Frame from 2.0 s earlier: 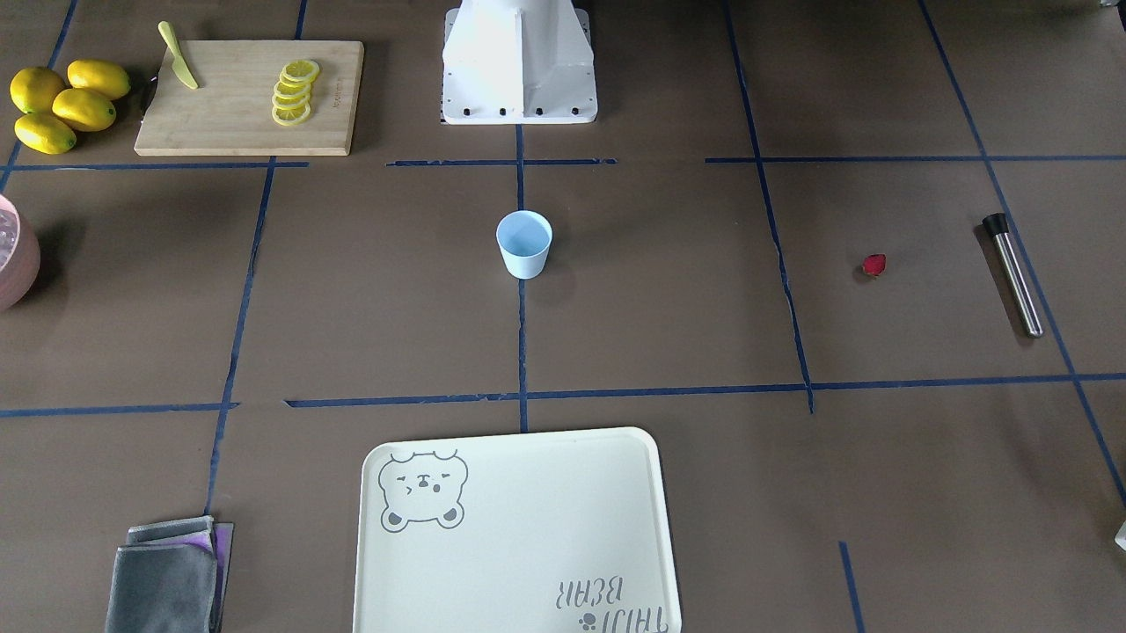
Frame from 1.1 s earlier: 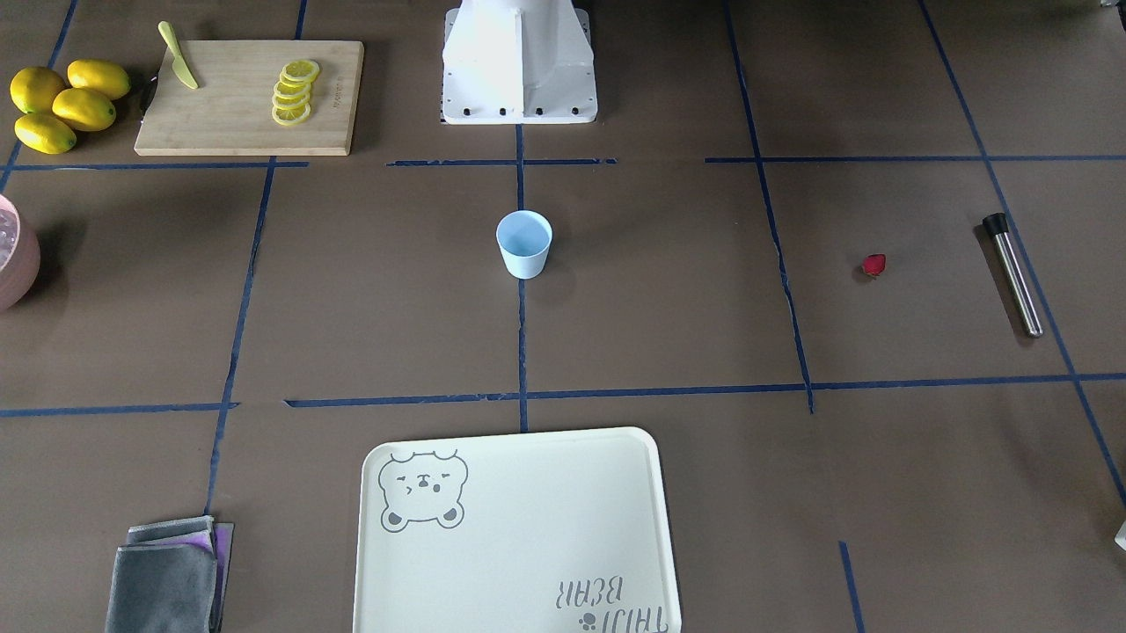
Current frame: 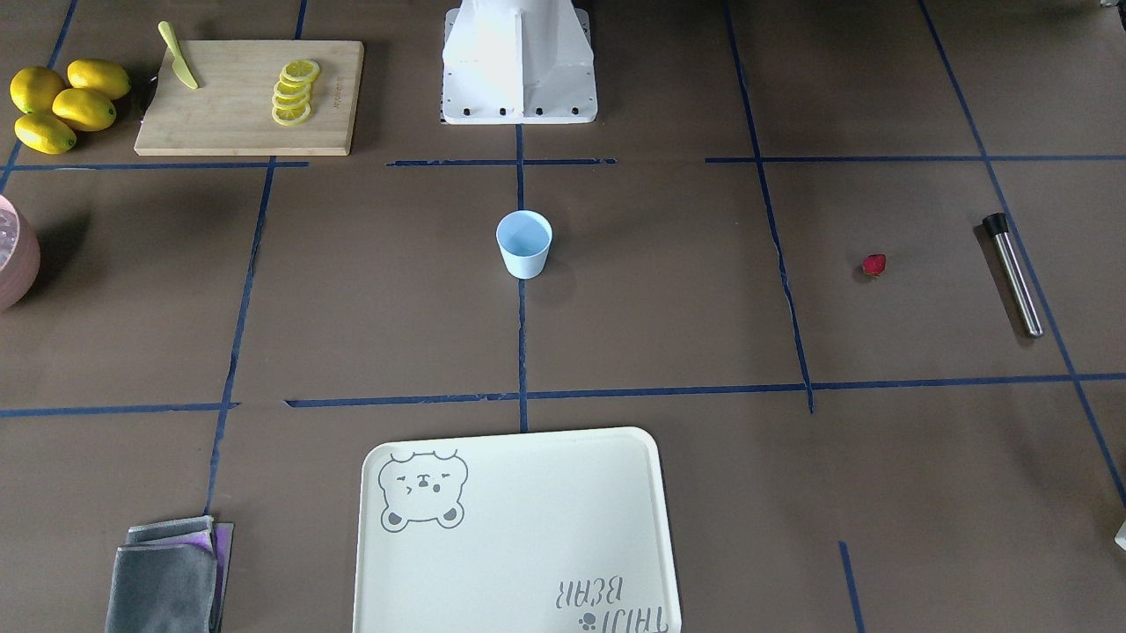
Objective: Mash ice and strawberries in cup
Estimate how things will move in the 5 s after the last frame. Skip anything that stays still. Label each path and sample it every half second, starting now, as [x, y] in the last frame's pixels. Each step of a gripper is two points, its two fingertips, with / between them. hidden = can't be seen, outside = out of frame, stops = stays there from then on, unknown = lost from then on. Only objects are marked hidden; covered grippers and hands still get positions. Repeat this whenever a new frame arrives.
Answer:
robot's right gripper: outside outside outside outside outside outside outside outside [83, 236]/[69, 230] [337, 205]/[322, 202] [505, 196]/[489, 194]

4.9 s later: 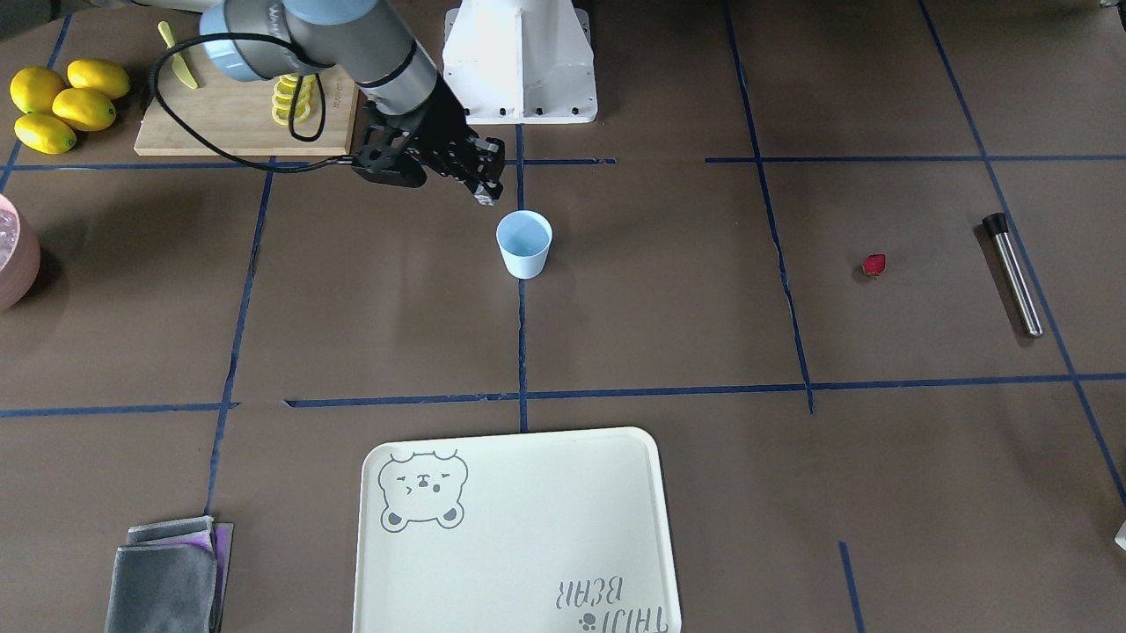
clear ice cube: [484, 195] [515, 205] [520, 217] hidden hidden hidden hidden hidden hidden hidden hidden
robot's right gripper: [494, 196]/[479, 194] [530, 205]/[515, 203] [533, 222]/[518, 219] [541, 224]/[505, 218] [483, 251]/[438, 240] [281, 259]/[233, 252] [82, 248]/[20, 251] outside outside outside outside

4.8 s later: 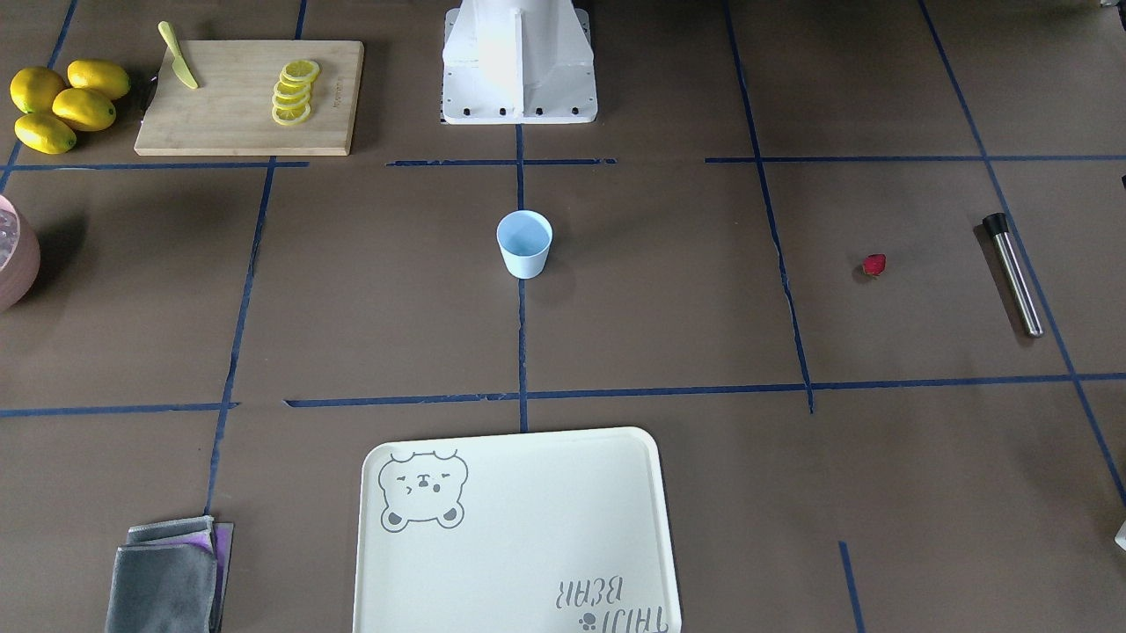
clear ice cube: hidden hidden hidden hidden hidden [442, 213] [499, 215] hidden hidden hidden hidden
robot's right gripper: outside outside outside outside [173, 248]/[156, 251] [441, 215]/[426, 216] [538, 213]/[522, 213] [538, 220]/[524, 220] [545, 223]/[505, 222] [469, 224]/[409, 226] [235, 243]/[165, 250]

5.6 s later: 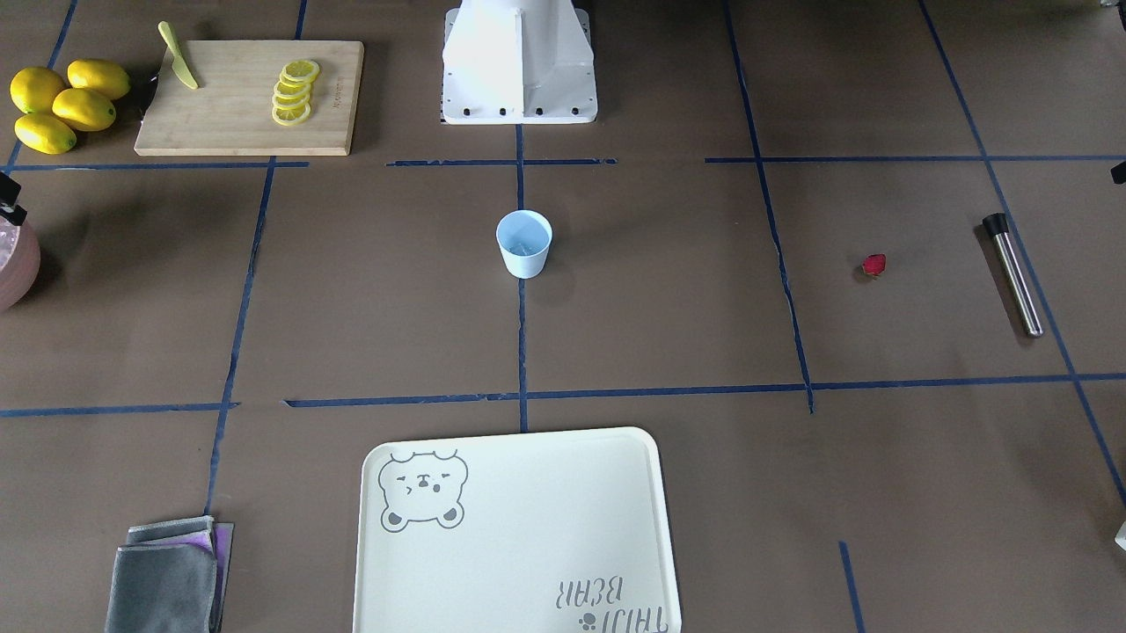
clear ice cube: hidden hidden hidden hidden hidden hidden hidden hidden [257, 239] [374, 230] [515, 218]
robot's right gripper: [19, 218]/outside outside outside outside outside outside outside outside [226, 244]/[211, 239] [471, 216]/[456, 212] [547, 216]/[532, 212]

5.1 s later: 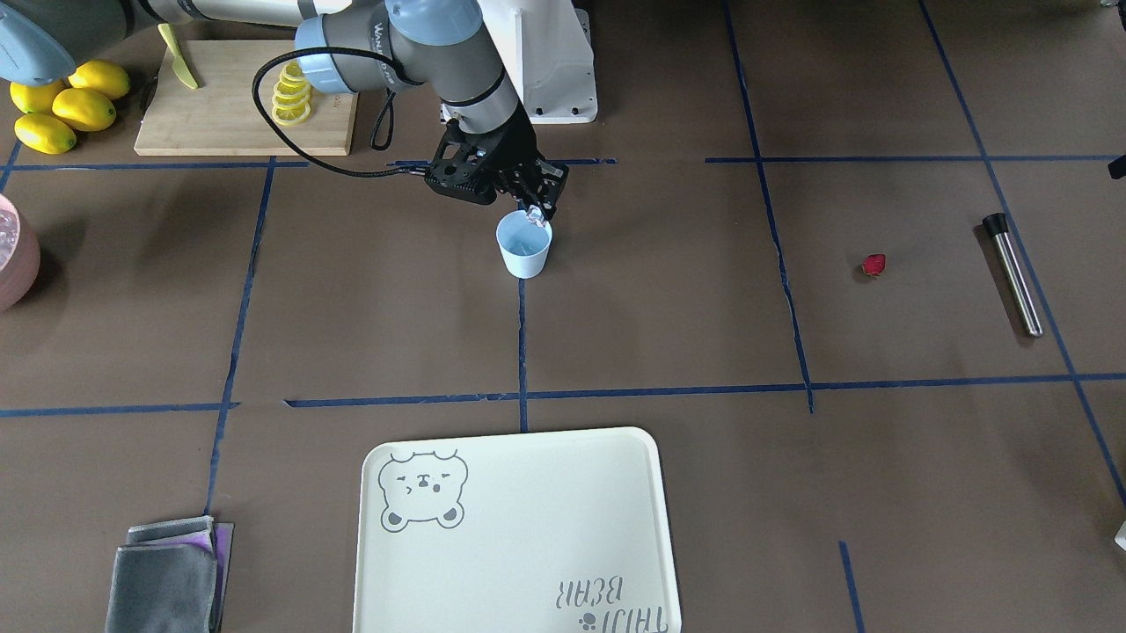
clear ice cube: [535, 216] [530, 221] [530, 235] [530, 248] stops
red strawberry: [873, 265] [873, 265] [873, 265] [873, 265] [873, 265] [873, 265] [870, 266] [865, 266] [861, 267] [778, 256] [631, 236]
robot's left gripper: outside/[1113, 173] outside/[1113, 173] outside/[1110, 177] [1083, 212]/[1029, 207] [975, 239]/[921, 236] [913, 264]/[860, 264] [894, 269]/[843, 269] [892, 267]/[843, 268] [871, 270]/[851, 270] [806, 274]/[789, 274] [627, 247]/[610, 244]
robot's right gripper: [548, 216]/[533, 213] [541, 224]/[526, 220] [544, 228]/[498, 214] [444, 231]/[389, 217] [259, 242]/[199, 231] [89, 248]/[24, 242] [68, 255]/[2, 250] stops

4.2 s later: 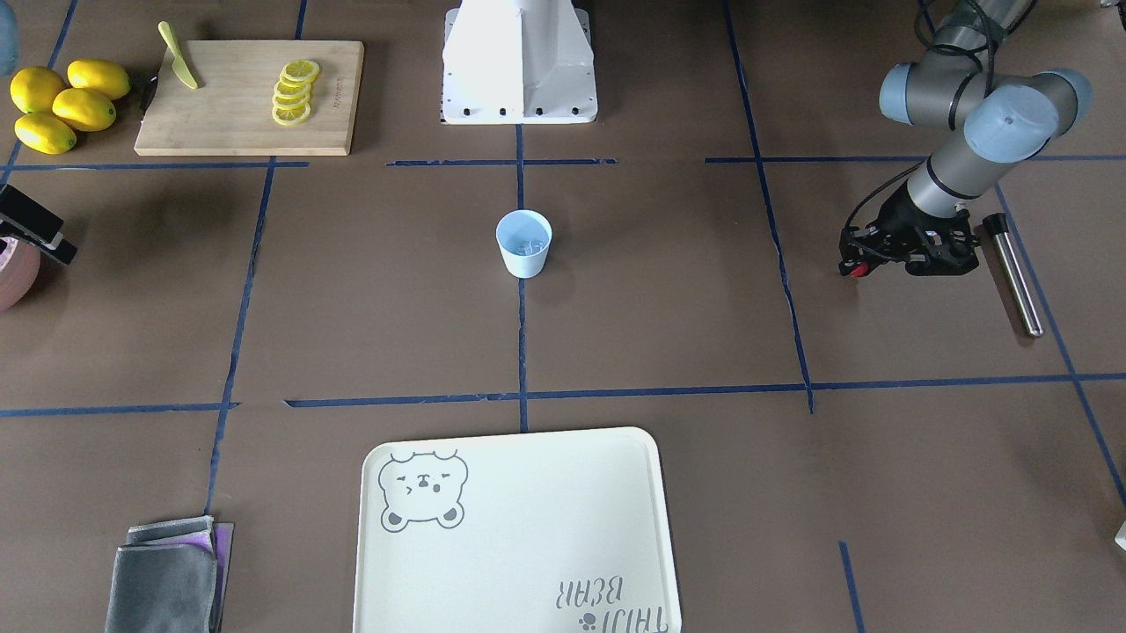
red strawberry: [859, 267] [711, 247] [567, 227] [539, 227] [530, 238] [521, 249] stops
robot's left gripper: [858, 271]/[841, 271] [729, 270]/[712, 269] [572, 231]/[554, 227] [536, 227]/[517, 223] [541, 226]/[504, 217] [606, 242]/[554, 230] [821, 282]/[769, 268] [1003, 295]/[947, 286] [1065, 294]/[1008, 293] stops
robot's right gripper: [68, 257]/[3, 252] [63, 258]/outside [60, 259]/outside [59, 258]/outside [58, 258]/outside [52, 262]/outside [6, 269]/outside outside stops

